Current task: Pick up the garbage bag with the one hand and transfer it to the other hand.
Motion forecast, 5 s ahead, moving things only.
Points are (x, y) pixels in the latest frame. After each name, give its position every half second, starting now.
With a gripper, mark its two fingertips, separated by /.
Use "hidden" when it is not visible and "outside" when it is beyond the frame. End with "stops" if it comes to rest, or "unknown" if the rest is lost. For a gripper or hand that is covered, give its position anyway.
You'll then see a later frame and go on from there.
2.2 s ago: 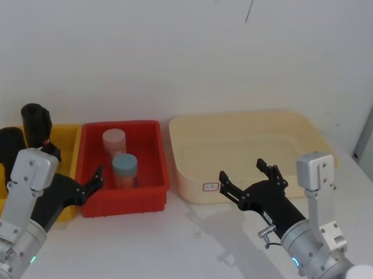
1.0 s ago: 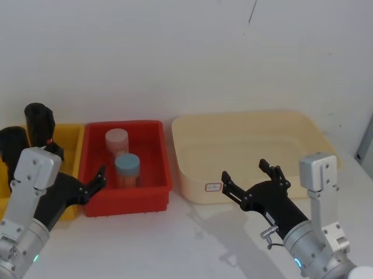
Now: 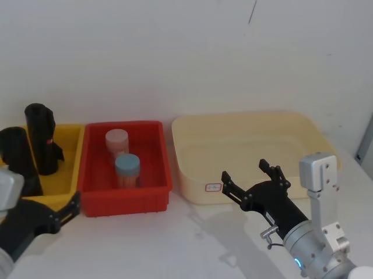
black garbage bag roll: (18, 164) (18, 164) (18, 164) (18, 164) (18, 164) (18, 165) (26, 158) (40, 145) (54, 132) (86, 113) (135, 90)
robot's left gripper: (37, 177)/(79, 193) (12, 170)/(54, 185) outside/(35, 179) outside/(30, 172) outside/(36, 163) (8, 141)/(43, 156) (9, 142)/(30, 151) (11, 144)/(28, 152) (42, 117)/(55, 125) (85, 80)/(98, 89) (133, 62)/(144, 71)

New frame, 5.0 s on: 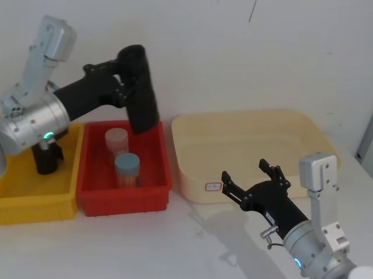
black garbage bag roll: (138, 89) (153, 89) (168, 90) (174, 90) (173, 90) (170, 90) (164, 91) stops
robot's left gripper: (135, 62)/(146, 71) (162, 62)/(172, 71) (169, 62)/(179, 71) stops
robot's right gripper: (222, 171)/(258, 159) (222, 171)/(258, 159) (208, 157)/(244, 141) (173, 133)/(209, 114) (151, 118)/(188, 99) (144, 106)/(181, 85) (139, 111)/(174, 89) (144, 113)/(179, 93) (151, 112)/(187, 97) (149, 105)/(184, 95) (144, 100)/(175, 93)

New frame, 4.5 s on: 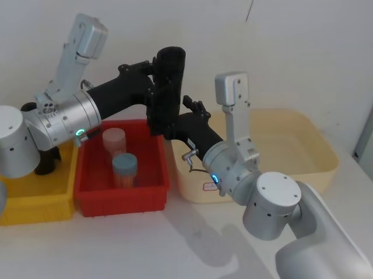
black garbage bag roll: (166, 91) (166, 92) (165, 93) (164, 94) (170, 92) (184, 85) (204, 83) (212, 113) (216, 149) stops
robot's left gripper: (172, 62)/(182, 71) (172, 62)/(182, 71) (172, 62)/(182, 71) (169, 59)/(186, 74) (164, 58)/(190, 82) (147, 63)/(174, 87) (115, 69)/(146, 92) (80, 75)/(117, 95) (42, 80)/(84, 97) (24, 83)/(68, 98) (19, 84)/(63, 99)
robot's right gripper: (149, 105)/(184, 95) (144, 100)/(175, 93) (147, 98)/(167, 93) (147, 98)/(167, 94) (153, 97)/(173, 93) (167, 90)/(187, 85) (189, 87)/(209, 81) (200, 98)/(229, 87) (202, 103)/(236, 89) (195, 108)/(229, 92) (167, 127)/(199, 105)

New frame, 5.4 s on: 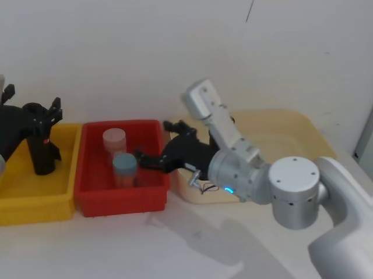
toothpick jar with blue lid: (126, 173) (126, 173) (126, 173) (126, 173) (126, 173) (126, 173) (127, 172) (126, 168) (128, 139) (156, 103) (216, 131)
robot's right gripper: (134, 149)/(163, 122) (111, 164)/(138, 135) (101, 164)/(128, 137) (99, 162)/(125, 136) (105, 164)/(130, 138) (108, 169)/(132, 144) (111, 175)/(133, 151) (112, 169)/(129, 152) (112, 135)/(131, 121) (139, 76)/(160, 65) (171, 46)/(202, 31)

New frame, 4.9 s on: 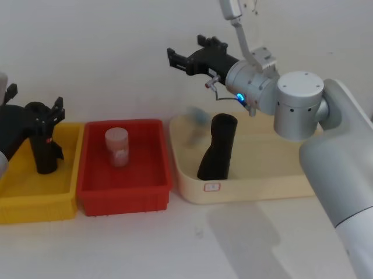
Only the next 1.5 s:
toothpick jar with blue lid: (198, 127) (291, 149) (287, 147) (285, 146)
robot's right gripper: (167, 48)/(195, 35) (179, 42)/(212, 27) (174, 73)/(205, 58) (164, 131)/(191, 114)

